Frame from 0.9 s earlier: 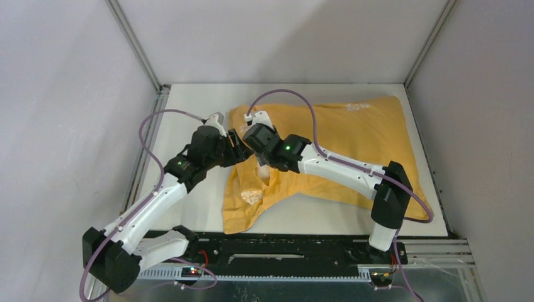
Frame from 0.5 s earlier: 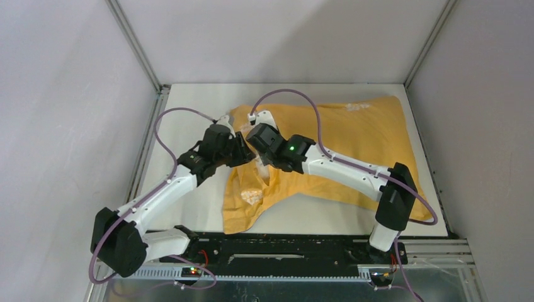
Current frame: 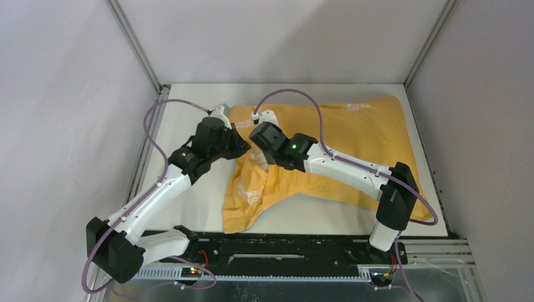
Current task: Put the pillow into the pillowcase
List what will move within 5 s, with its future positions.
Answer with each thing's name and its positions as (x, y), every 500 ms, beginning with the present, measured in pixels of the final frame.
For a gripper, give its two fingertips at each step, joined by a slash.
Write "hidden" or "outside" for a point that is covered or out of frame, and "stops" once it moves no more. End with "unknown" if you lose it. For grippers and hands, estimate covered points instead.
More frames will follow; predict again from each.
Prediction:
yellow pillowcase with pillow inside: (325, 157) (327, 155) (327, 154) (325, 154) (325, 154) (322, 156) (321, 156) (315, 154) (309, 152) stops
robot's left gripper: (249, 146)/(249, 146) (260, 134)/(260, 134) (286, 132)/(286, 132) (280, 136)/(283, 135) (262, 153)/(263, 152) (236, 150)/(243, 148) (251, 123)/(262, 119) (264, 120)/(264, 120) (250, 87)/(250, 87) (241, 105)/(244, 104) (221, 95)/(244, 89)
robot's right gripper: (273, 152)/(275, 151) (279, 131)/(279, 131) (274, 131)/(274, 131) (274, 141)/(274, 141) (269, 139)/(269, 139) (258, 162)/(262, 161) (270, 146)/(285, 141) (294, 148)/(310, 146) (302, 159)/(317, 158) (299, 154)/(319, 152) (310, 138)/(334, 135)

